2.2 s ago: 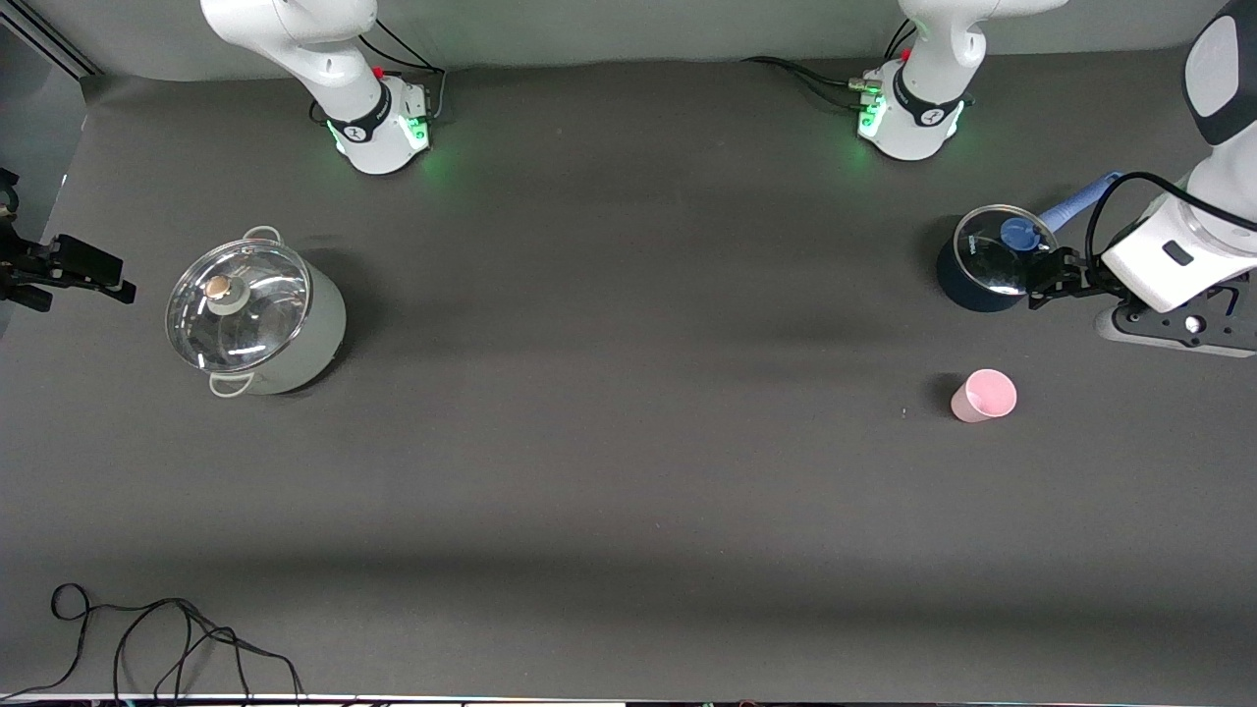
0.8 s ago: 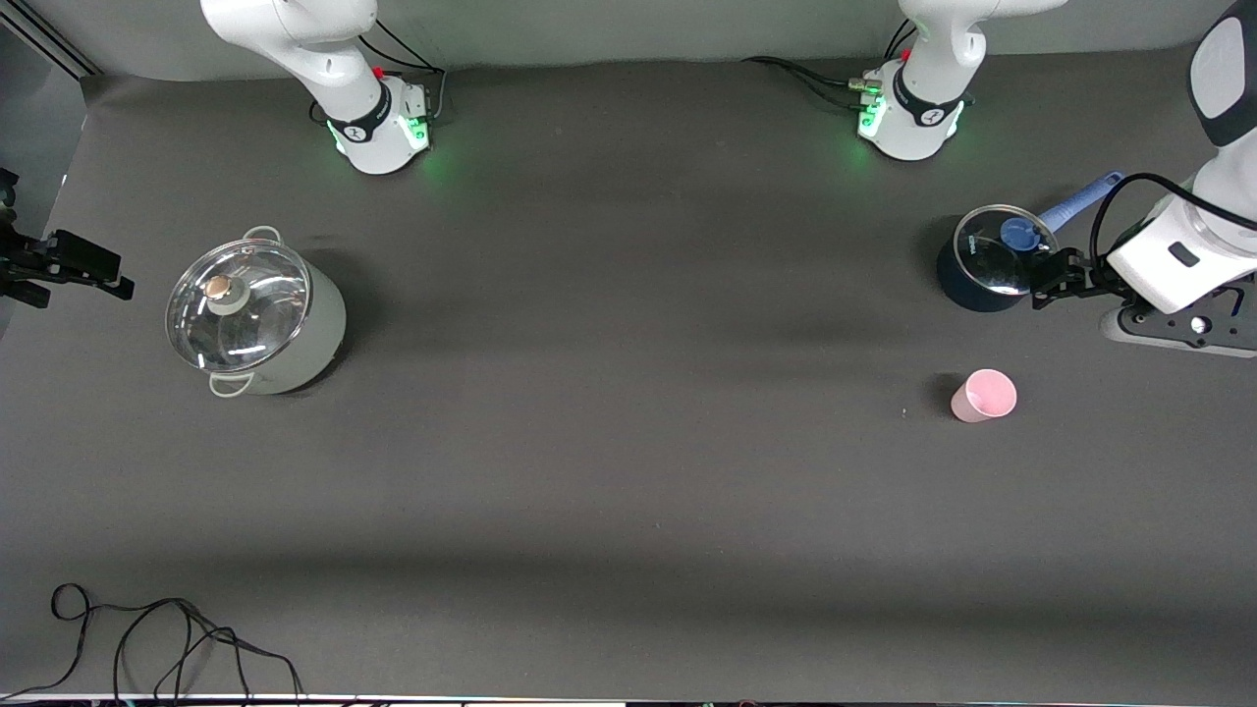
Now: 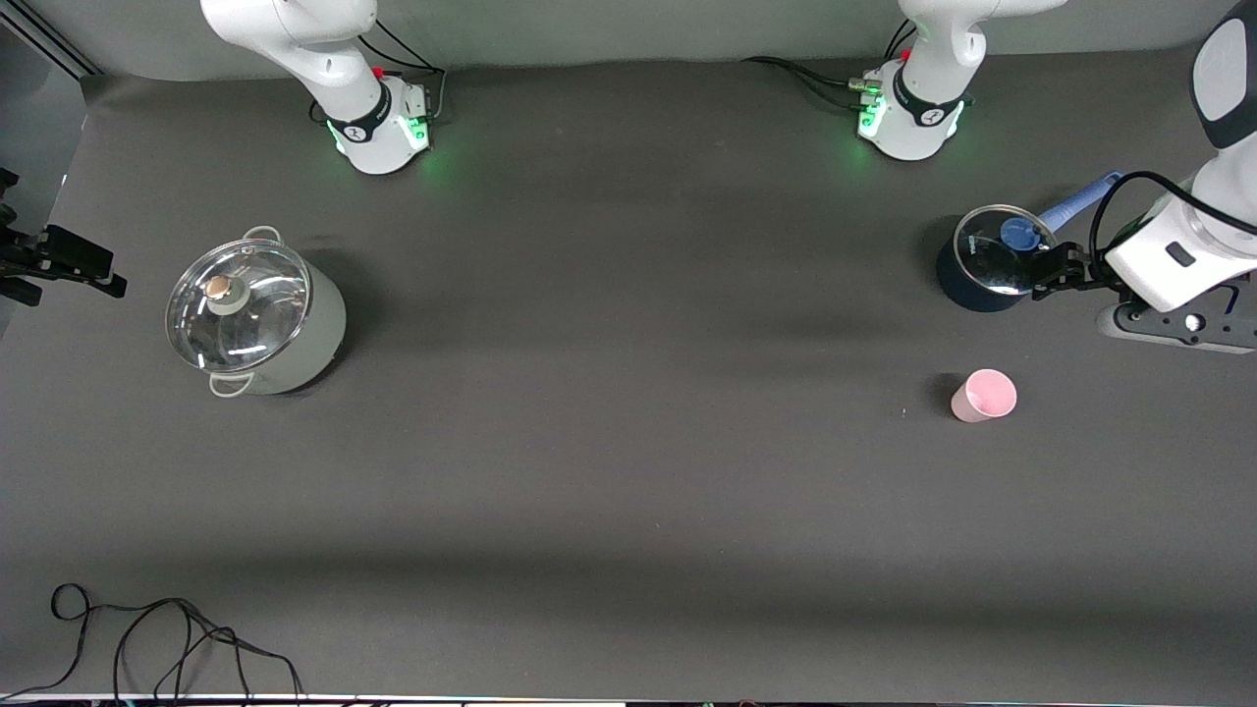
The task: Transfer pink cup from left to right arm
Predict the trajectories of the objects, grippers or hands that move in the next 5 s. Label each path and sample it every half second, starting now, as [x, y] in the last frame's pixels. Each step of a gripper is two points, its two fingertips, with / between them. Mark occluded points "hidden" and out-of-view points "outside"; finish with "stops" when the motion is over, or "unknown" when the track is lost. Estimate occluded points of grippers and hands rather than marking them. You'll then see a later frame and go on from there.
pink cup: [984, 397] [984, 397] [984, 397] [984, 397] [984, 397] [984, 397] [984, 397] [980, 399] [975, 403] [969, 409] [955, 418]
robot's left gripper: [1038, 292]/[1119, 303] [1079, 278]/[1154, 313] [1146, 290]/[1197, 350] [1164, 333]/[1188, 396] [1119, 347]/[1135, 404] [1077, 359]/[1093, 414] [1037, 370]/[1053, 421] [1004, 382]/[1021, 432] [981, 392]/[998, 441] [959, 394]/[972, 443] [936, 402]/[949, 451]

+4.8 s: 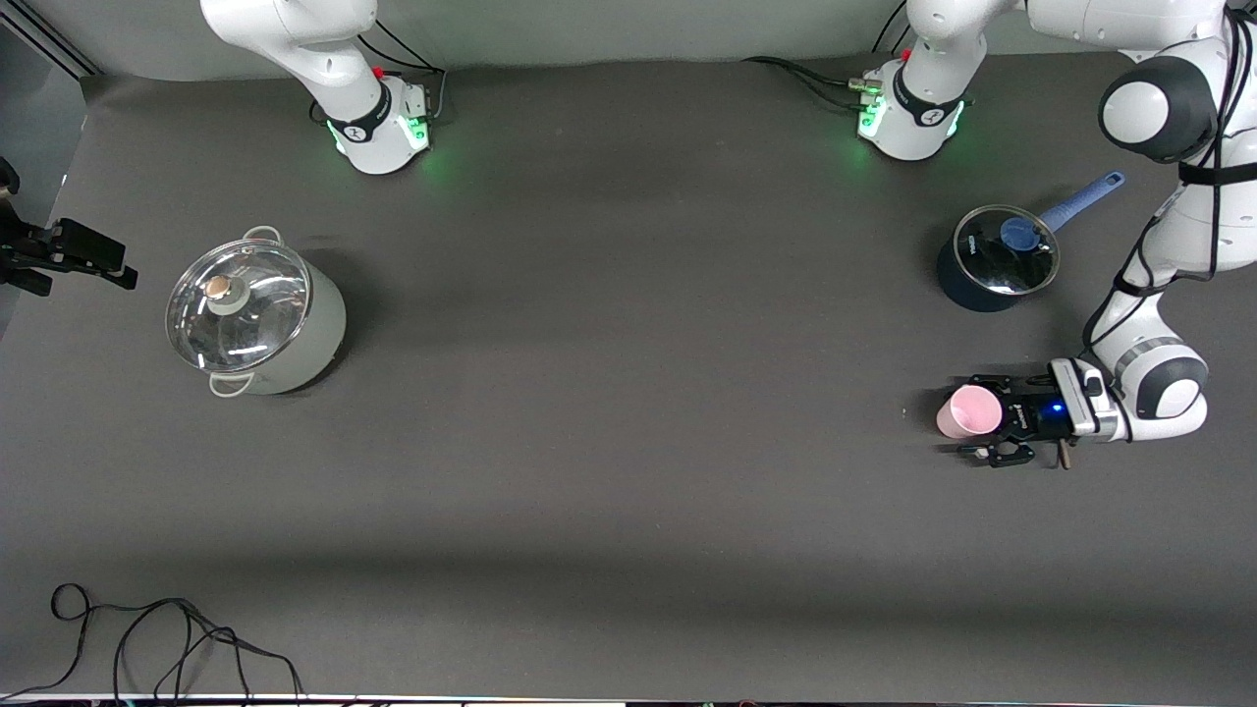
pink cup: [968, 412] [937, 425] [898, 440] [817, 472] [715, 476] [621, 453] [539, 417] [475, 367] [438, 328] [442, 342] [442, 344]
robot's left gripper: [946, 399]/[959, 448] [925, 412]/[936, 452] [871, 431]/[879, 468] [792, 469]/[801, 506] [681, 472]/[692, 512] [602, 453]/[617, 497] [492, 411]/[513, 456] [442, 369]/[467, 416] [406, 331]/[433, 377] [412, 344]/[440, 388] [416, 351]/[445, 394]
robot's right gripper: [52, 287]/[131, 282] [52, 287]/[131, 282] [50, 287]/[129, 281] [49, 287]/[129, 281] [52, 272]/[119, 292] [67, 251]/[109, 297] [90, 252]/[134, 298] [133, 280]/[181, 324] [186, 282]/[227, 330] [256, 262]/[298, 312] [343, 275]/[384, 330]

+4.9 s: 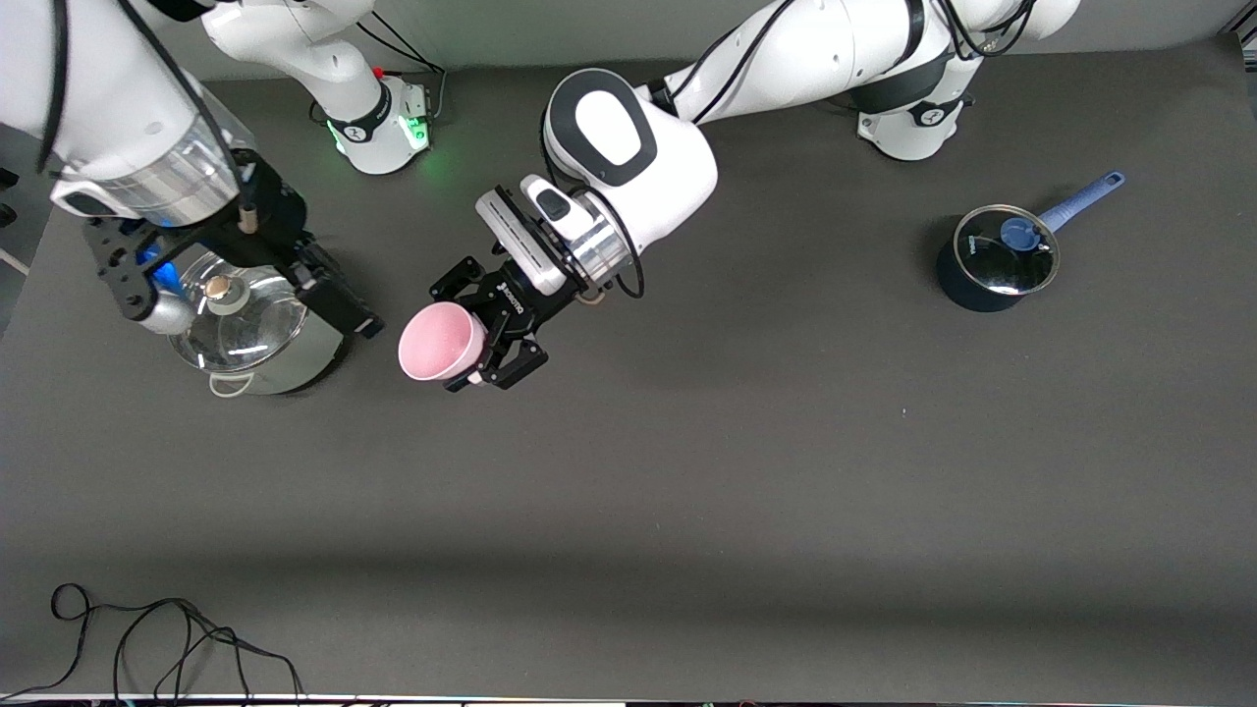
pink cup: [442, 344] [444, 348] [444, 348] [444, 348] [445, 348] [446, 353] [385, 379] [245, 424] [114, 463] [88, 490] [194, 494]
robot's left gripper: [414, 348]/[443, 391] [417, 353]/[446, 395] [416, 353]/[445, 395] [416, 352]/[445, 394] [414, 350]/[442, 392] [421, 346]/[466, 402] [464, 367]/[505, 429] [616, 358]/[640, 426] [820, 305]/[819, 369] [1022, 247]/[1016, 313] [1120, 233]/[1157, 297]
robot's right gripper: [335, 274]/[376, 330] [383, 287]/[428, 340] [399, 302]/[442, 353] [418, 322]/[433, 341] [425, 330]/[426, 331] [429, 332]/[431, 334] [373, 368]/[375, 370] [222, 413]/[224, 414] [69, 454]/[71, 455] [48, 496]/[50, 496] [164, 495]/[166, 495]

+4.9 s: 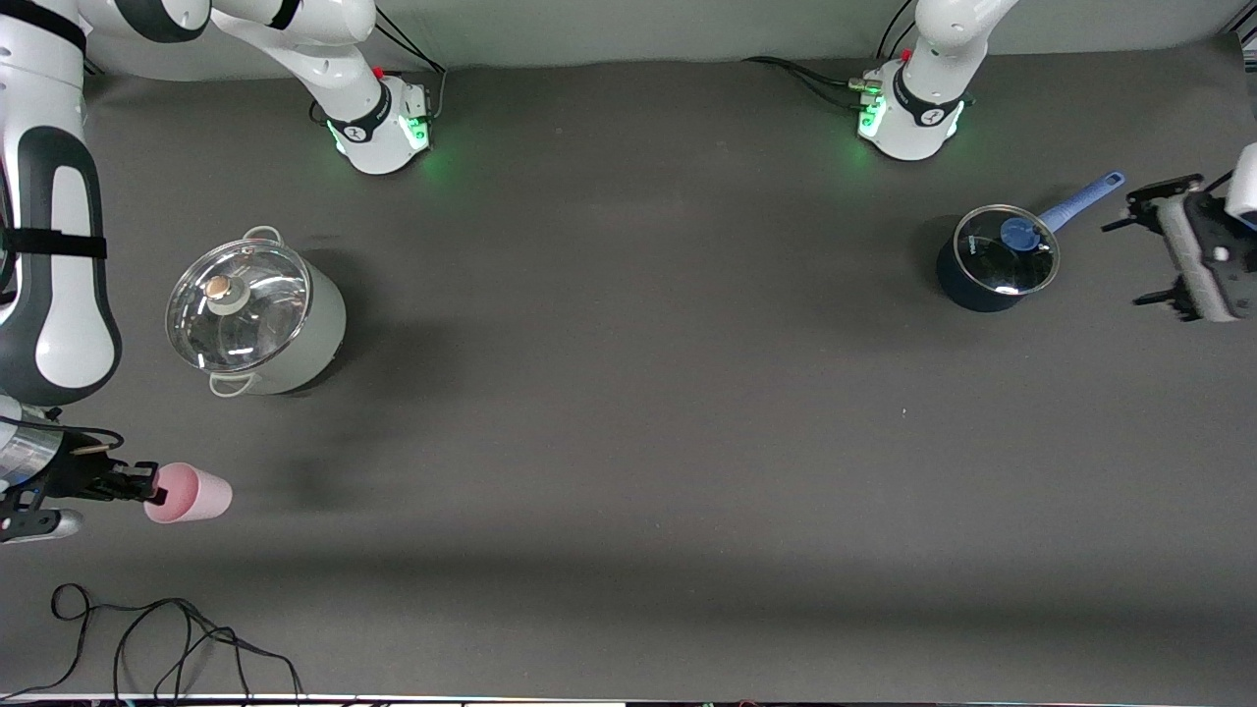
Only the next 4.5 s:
pink cup: [189, 493] [226, 503] [248, 507] stops
robot's left gripper: [1111, 231]/[1141, 298] [1131, 261]/[1206, 286] [1120, 307]/[1200, 308] [1078, 328]/[1157, 335] [1067, 314]/[1145, 322] [1074, 312]/[1152, 319] [1079, 309]/[1158, 318] [1038, 309]/[1118, 322] [1031, 323]/[1110, 336] [1034, 324]/[1113, 337]
robot's right gripper: [160, 497]/[162, 497] [199, 506]/[200, 505] [222, 510]/[224, 510] [208, 512]/[233, 508] [166, 503]/[220, 491] [81, 437]/[150, 418] [92, 352]/[166, 337] [98, 324]/[172, 312] [74, 296]/[150, 291] [72, 286]/[147, 286]

